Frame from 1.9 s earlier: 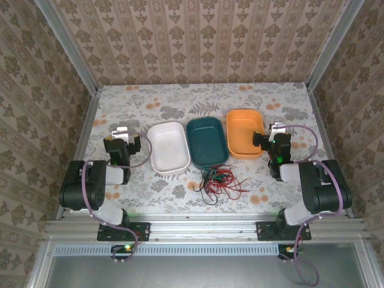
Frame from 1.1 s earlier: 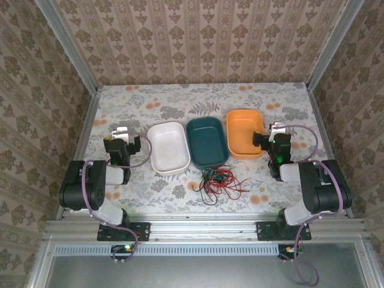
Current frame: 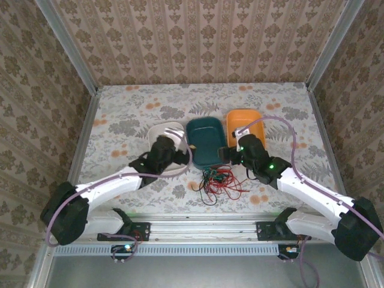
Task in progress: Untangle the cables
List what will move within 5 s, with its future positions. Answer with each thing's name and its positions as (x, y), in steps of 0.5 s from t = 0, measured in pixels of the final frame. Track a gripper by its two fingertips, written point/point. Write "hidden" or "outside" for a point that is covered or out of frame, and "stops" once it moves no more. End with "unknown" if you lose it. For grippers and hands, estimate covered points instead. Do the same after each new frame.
red cable: (223, 182) (223, 182) (224, 182) (229, 173) (236, 159) (242, 148) (245, 143) (243, 143) (250, 141) (261, 132) (264, 117)
red cable: (227, 182) (227, 182) (227, 183) (227, 181) (228, 177) (231, 176) (238, 176) (241, 175) (242, 175) (246, 176) (246, 175)
red cable: (228, 185) (228, 185) (228, 186) (229, 184) (230, 179) (237, 178) (246, 180) (247, 179) (247, 179) (253, 179) (253, 179)
red cable: (221, 184) (221, 184) (221, 185) (222, 183) (225, 180) (229, 179) (237, 179) (240, 179) (241, 179) (248, 179) (248, 179)
green cable: (214, 176) (214, 176) (214, 176) (218, 173) (223, 166) (230, 161) (236, 160) (236, 162) (237, 164) stops
black cable: (210, 185) (210, 185) (210, 186) (213, 182) (218, 175) (225, 168) (232, 165) (231, 167) stops
robot's left gripper: (170, 138)/(191, 146) (201, 156)/(214, 173) (204, 162)/(217, 180) (201, 158)/(215, 175) (200, 157)/(215, 172) (199, 156)/(214, 170) (199, 156)/(213, 170) (218, 147)/(232, 165) (231, 152)/(242, 169) (231, 158)/(234, 162) (232, 160)/(232, 160)
robot's right gripper: (223, 149)/(240, 144) (231, 171)/(240, 169) (233, 174)/(234, 174) (239, 158)/(239, 158) (246, 134)/(246, 134) (267, 109)/(268, 109) (266, 111)/(266, 112) (263, 122)/(263, 122) (270, 123)/(271, 123) (290, 101)/(290, 102) (293, 74)/(294, 74)

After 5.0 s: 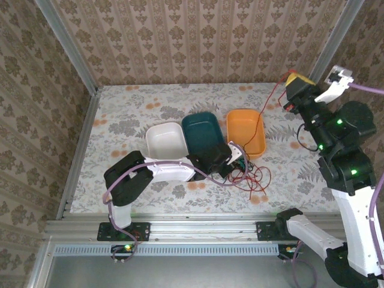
red cable: (264, 117) (265, 98) (258, 81) (279, 42) (258, 85) (250, 107) (243, 129) (244, 136) stops
green cable: (238, 165) (234, 165) (230, 164) stops
robot's left gripper: (232, 160)/(232, 160) (228, 161)/(228, 161) (223, 161)/(223, 161) stops
robot's right gripper: (293, 75)/(293, 75) (312, 38)/(312, 38) (293, 27)/(293, 28) (318, 6)/(319, 6) (280, 58)/(280, 58) (267, 101)/(267, 101) (257, 118)/(257, 118) (263, 132)/(263, 132) (259, 135)/(260, 135) (256, 136)/(256, 136) (244, 125)/(252, 130)

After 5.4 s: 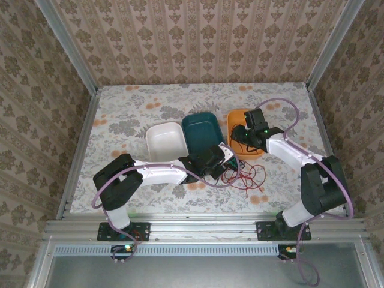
red cable: (242, 174) (242, 174) (242, 174) (242, 175) (246, 169) (259, 138) (267, 127) (284, 128) (283, 149) (272, 164) (265, 165)
robot's right gripper: (235, 135)/(243, 137) (252, 150)/(261, 154) (243, 174)/(251, 178) (245, 174)/(247, 175) (262, 156)/(262, 156) (278, 113)/(278, 113) (286, 95)/(287, 95) (318, 97)/(319, 97) (340, 114)/(341, 115) (310, 139)/(311, 140) (296, 144)/(297, 145)

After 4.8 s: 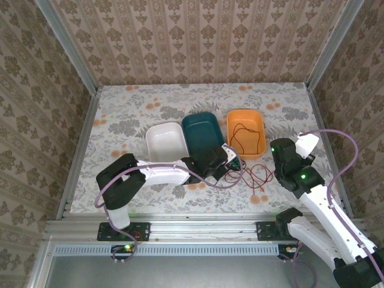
red cable: (264, 171) (267, 157) (264, 145) (257, 147) (264, 133) (259, 124) (252, 131) (250, 136) stops
robot's right gripper: (302, 147)/(303, 147) (292, 134)/(293, 134) (277, 120)/(278, 120) (265, 133)/(266, 133) (280, 113)/(281, 113) (269, 102)/(269, 102) (250, 124)/(251, 124) (243, 127)/(249, 129) (250, 118)/(262, 124) (268, 144)/(279, 151) (266, 176)/(274, 181)

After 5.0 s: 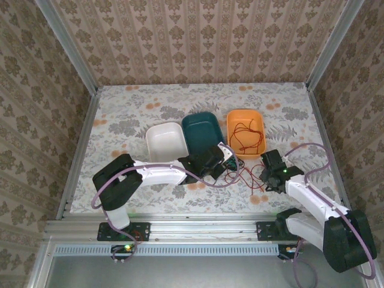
red cable: (251, 177) (251, 177) (250, 177) (276, 143) (271, 123) (249, 134) (244, 137) stops
red cable: (247, 176) (247, 176) (247, 176) (247, 176) (247, 176) (247, 176) (247, 176) (247, 176) (247, 176) (248, 176) (268, 165)
robot's right gripper: (266, 176)/(274, 182) (263, 178)/(269, 182) (264, 181)/(265, 182) (298, 139)/(299, 139) (291, 119)/(291, 119) (261, 129)/(262, 129) (249, 128)/(257, 132) (252, 142)/(260, 146) (236, 172)/(241, 174) (236, 174)/(239, 175) (266, 160)/(266, 160)

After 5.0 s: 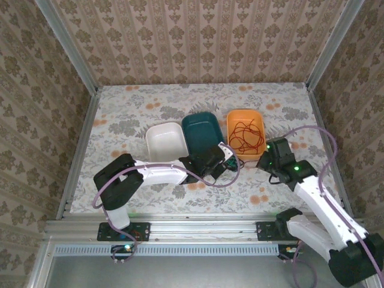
red cable: (268, 165) (289, 141) (275, 133) (261, 137) (247, 142) stops
green cable: (230, 163) (230, 163) (230, 163) (230, 163) (230, 163) (230, 163) (230, 163) (230, 164) (232, 163) (240, 161) (242, 157)
black cable: (227, 168) (227, 168) (227, 168) (227, 168) (227, 168) (226, 168) (226, 168) (226, 168) (227, 167) (235, 165) (239, 166)
robot's left gripper: (222, 159)/(222, 159) (222, 159)/(222, 159) (221, 159)/(222, 160) (221, 160)/(222, 160) (221, 159)/(221, 159) (221, 159)/(221, 159) (221, 160)/(221, 160) (221, 160)/(221, 160) (221, 160)/(221, 161) (215, 163)/(218, 165) (216, 157)/(224, 170)
robot's right gripper: (265, 160)/(266, 160) (287, 140)/(287, 141) (253, 123)/(253, 123) (235, 142)/(236, 142) (235, 135)/(242, 138) (241, 143)/(249, 145) (233, 161)/(237, 162) (232, 159)/(236, 160) (236, 156)/(237, 156) (250, 137)/(250, 137) (251, 137)/(251, 137)

